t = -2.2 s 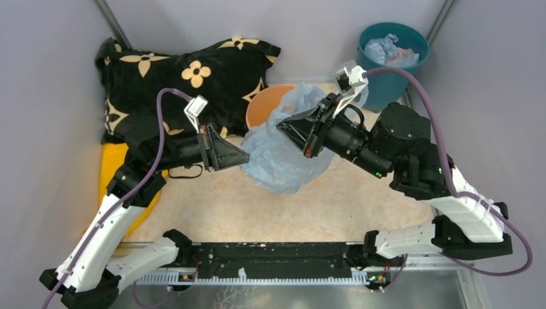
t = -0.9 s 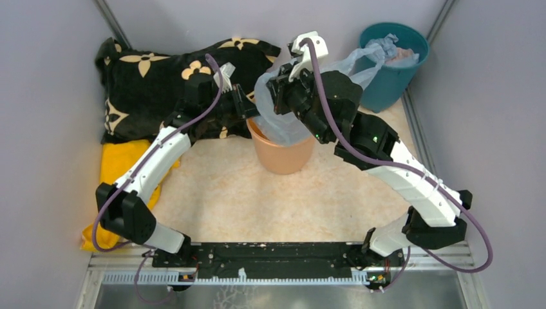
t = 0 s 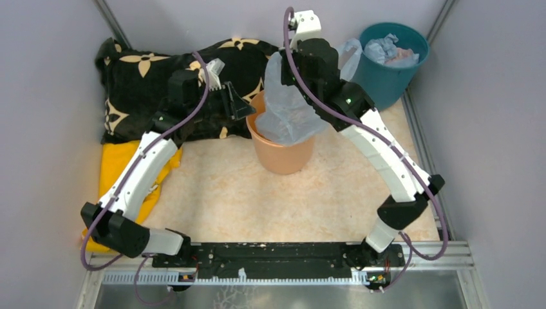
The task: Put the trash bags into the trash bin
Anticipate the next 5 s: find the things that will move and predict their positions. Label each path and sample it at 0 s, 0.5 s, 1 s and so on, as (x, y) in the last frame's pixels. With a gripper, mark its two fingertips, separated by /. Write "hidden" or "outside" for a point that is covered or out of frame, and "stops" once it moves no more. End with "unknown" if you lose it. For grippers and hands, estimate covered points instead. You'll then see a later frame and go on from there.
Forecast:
light blue plastic trash bag: (297, 97) (292, 96) (290, 102) (286, 108) (282, 110) stops
robot's left gripper: (249, 110)/(255, 110) (254, 119)/(258, 119) (273, 128)/(277, 127) (260, 122)/(265, 121) (253, 123)/(258, 122) (246, 114)/(254, 112) (248, 115)/(256, 114) (249, 116)/(256, 115) (256, 127)/(262, 126) (259, 113)/(264, 110) (263, 109)/(267, 106)
robot's right gripper: (282, 60)/(283, 60) (275, 53)/(275, 53) (273, 78)/(273, 78) (274, 90)/(279, 89) (284, 83)/(292, 81) (271, 110)/(286, 101) (278, 107)/(293, 96) (277, 103)/(278, 103) (275, 98)/(275, 98) (269, 114)/(272, 112) (263, 128)/(268, 123)

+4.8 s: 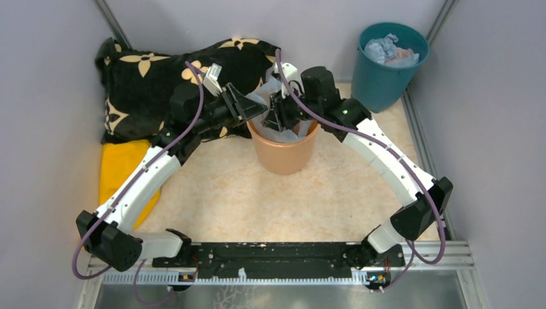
robot's left gripper: (262, 109)/(266, 106) (263, 112)/(267, 109) (262, 116)/(267, 113) (266, 113)/(266, 113) (259, 114)/(259, 114) (246, 113)/(246, 113) (241, 118)/(241, 118) (235, 123)/(235, 123) (226, 131)/(226, 131) (220, 139)/(220, 139) (220, 142)/(220, 142)
robot's right gripper: (263, 124)/(268, 119) (262, 126)/(267, 122) (261, 124)/(265, 120) (260, 125)/(265, 121) (272, 105)/(282, 99) (321, 74)/(338, 73) (317, 79)/(333, 77) (320, 98)/(320, 98) (331, 85)/(332, 85) (344, 105)/(345, 105) (357, 117)/(357, 117)

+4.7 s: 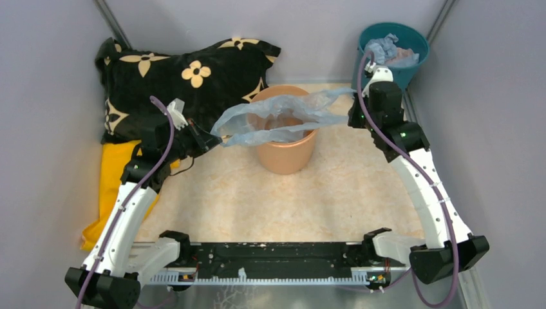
light blue plastic trash bag: (280, 119) (282, 124) (284, 129) (284, 127) (285, 124) (284, 121) (282, 121) (280, 123) (283, 126) stops
robot's right gripper: (350, 111)/(351, 111) (357, 123)/(357, 123) (356, 126)/(356, 126) (349, 125)/(349, 125) (346, 130)/(346, 130) (350, 124)/(350, 124) (352, 127)/(352, 127) (343, 132)/(344, 132) (342, 143)/(342, 143) (347, 145)/(347, 145) (347, 125)/(347, 125)

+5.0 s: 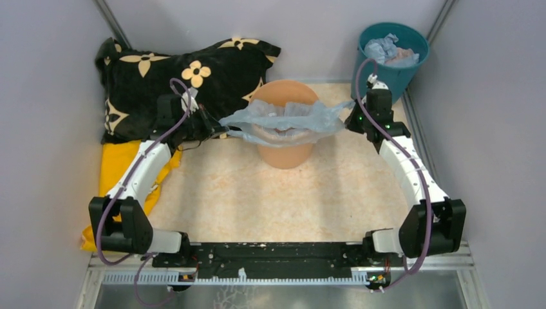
light blue plastic trash bag: (285, 122) (284, 116) (284, 115) (286, 113) (286, 116) (289, 122) (293, 128) (295, 131) stops
orange trash bin: (285, 123) (285, 120) (285, 119) (285, 119) (286, 119) (289, 124) (293, 129) stops
robot's left gripper: (227, 129)/(227, 129) (232, 122)/(232, 122) (242, 113)/(242, 113) (247, 103)/(247, 103) (250, 109)/(250, 109) (259, 116)/(259, 116) (263, 129)/(263, 129) (256, 135)/(256, 135) (254, 142)/(255, 142) (259, 128)/(260, 128) (263, 122)/(264, 121)
robot's right gripper: (346, 121)/(347, 121) (334, 105)/(335, 105) (324, 115)/(324, 115) (328, 86)/(329, 86) (321, 104)/(322, 104) (323, 119)/(323, 119) (326, 136)/(327, 136) (337, 140)/(356, 144) (352, 123)/(372, 127) (316, 116)/(334, 110) (292, 118)/(308, 107)

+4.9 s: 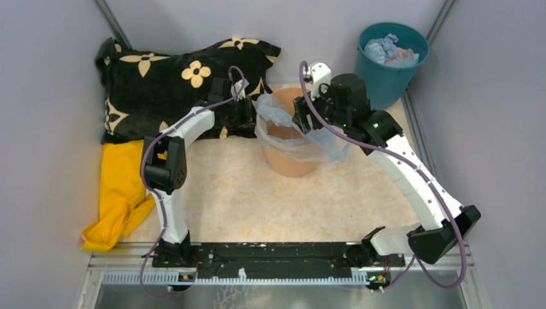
light blue plastic trash bag: (298, 131) (298, 131) (298, 131) (300, 128) (302, 126) (304, 123) (302, 124) (296, 126) (291, 128) (282, 133) (279, 145)
orange trash bin: (293, 131) (293, 131) (293, 131) (296, 131) (299, 132) (302, 133) (301, 135) (296, 138) (291, 141) (283, 144) (280, 156)
robot's left gripper: (263, 123)/(264, 123) (263, 120)/(265, 119) (263, 118)/(264, 117) (263, 118)/(264, 118) (263, 118)/(264, 117) (263, 119)/(264, 118) (263, 120)/(264, 120) (262, 124)/(263, 123) (259, 132)/(260, 132) (251, 142)/(252, 142) (248, 154)/(249, 154)
robot's right gripper: (293, 119)/(309, 107) (284, 117)/(299, 105) (285, 117)/(286, 116) (308, 97)/(308, 97) (327, 92)/(327, 92) (338, 98)/(338, 98) (338, 104)/(338, 104) (327, 115)/(327, 115) (326, 123)/(327, 123) (313, 124)/(313, 124) (304, 125)/(310, 126)

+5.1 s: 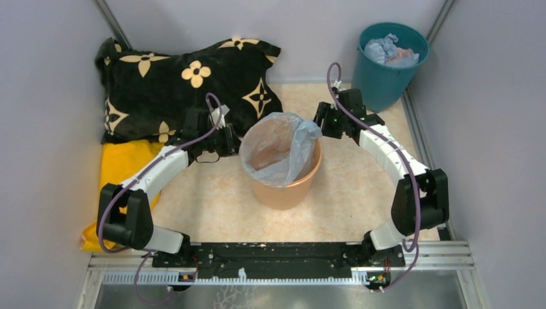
light blue plastic trash bag: (280, 149) (285, 151) (285, 151) (285, 151) (284, 151) (285, 150) (285, 149) (293, 150) (291, 153) (288, 155) (286, 157)
robot's left gripper: (249, 151)/(250, 151) (249, 150)/(250, 149) (249, 150)/(250, 150) (249, 152)/(250, 151) (250, 151)/(251, 151) (250, 151)/(251, 150) (250, 151)/(251, 150) (250, 151)/(251, 151) (250, 152)/(251, 151) (249, 159)/(250, 159) (248, 166)/(249, 166)
robot's right gripper: (309, 130)/(321, 133) (343, 104)/(364, 108) (340, 132)/(361, 136) (335, 143)/(353, 152) (309, 145)/(326, 155) (307, 141)/(324, 152) (317, 146)/(324, 151) (336, 162)/(336, 162) (335, 191)/(336, 191) (329, 198)/(329, 199) (324, 194)/(324, 194)

